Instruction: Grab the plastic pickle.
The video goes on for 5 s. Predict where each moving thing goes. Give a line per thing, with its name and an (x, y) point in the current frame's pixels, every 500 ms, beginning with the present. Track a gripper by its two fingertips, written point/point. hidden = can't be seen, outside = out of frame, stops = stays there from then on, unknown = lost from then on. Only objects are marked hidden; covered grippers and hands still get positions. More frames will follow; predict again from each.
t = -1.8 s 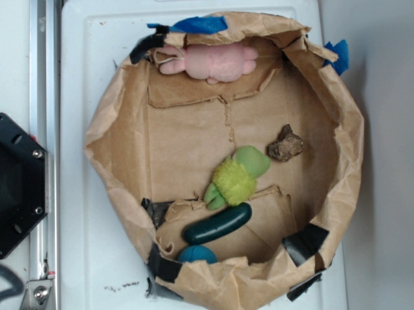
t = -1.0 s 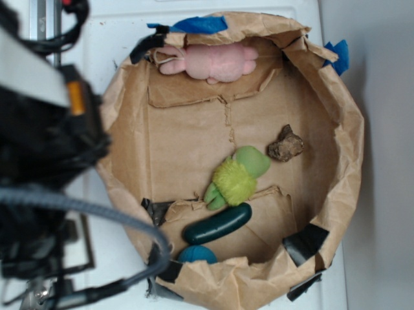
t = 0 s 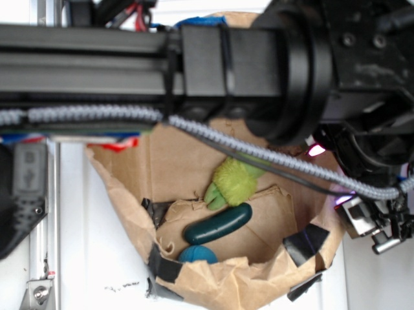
dark green plastic pickle: (218, 225) (218, 225) (218, 225) (218, 225) (218, 225) hidden hidden hidden hidden (227, 185) hidden
green plush toy: (237, 176) (237, 176) (237, 176) (237, 176) (237, 176) (231, 171) (228, 168) (232, 169) (233, 169) hidden (234, 149)
blue ball: (197, 262) (197, 262) (197, 262) (197, 262) (198, 263) (195, 262) (194, 261) (199, 260) (204, 259) (227, 257) (252, 254)
robot's right gripper: (320, 165)/(356, 230) (319, 165)/(355, 231) (246, 166)/(268, 236) (217, 175)/(244, 237) (212, 186)/(240, 244) (210, 201)/(234, 257) (203, 199)/(222, 246) (212, 205)/(226, 240) (217, 199)/(231, 238) (229, 171)/(246, 219) (216, 169)/(233, 210)

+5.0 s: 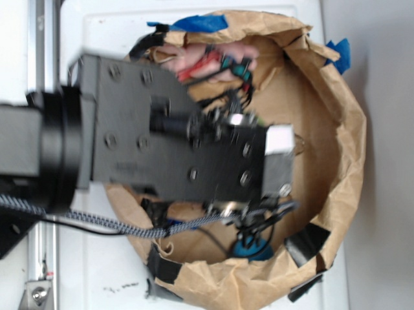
green plush toy: (234, 149) (229, 163) (221, 172) (224, 172) (227, 173) (230, 174) (231, 173) (231, 173) (238, 169) (248, 164) (248, 160)
blue ball: (252, 254) (249, 255) (238, 256) (246, 257) (254, 259) (260, 261) (259, 263) (261, 264) (269, 263) (278, 262) (275, 261)
robot's right gripper: (216, 169)/(233, 210) (212, 194)/(228, 231) (189, 193)/(210, 247) (173, 197)/(196, 254) (185, 204)/(210, 258) (210, 222)/(234, 278) (204, 225)/(228, 283) (194, 232)/(216, 289) (231, 241)/(255, 299) (239, 233)/(262, 289) (223, 202)/(245, 257)

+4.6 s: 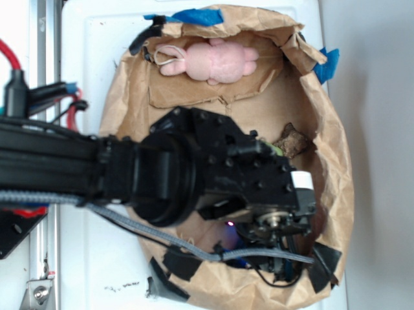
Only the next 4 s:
dark green plastic pickle: hidden hidden hidden hidden hidden hidden (225, 225) (231, 199) (230, 154)
green plush toy: (250, 163) (247, 159) (245, 155) (243, 151) (242, 149) (241, 150) (241, 150) hidden hidden
blue ball: (280, 262) (274, 261) (268, 260) (262, 259) (266, 257) (265, 255) (261, 251) (271, 236) (252, 232)
robot's right gripper: (236, 229)/(258, 285) (223, 202)/(245, 257) (210, 206)/(232, 263) (201, 222)/(219, 279) (219, 230)/(241, 287) (217, 222)/(237, 277) (215, 217)/(233, 264) (232, 207)/(247, 247) (232, 150)/(243, 199)

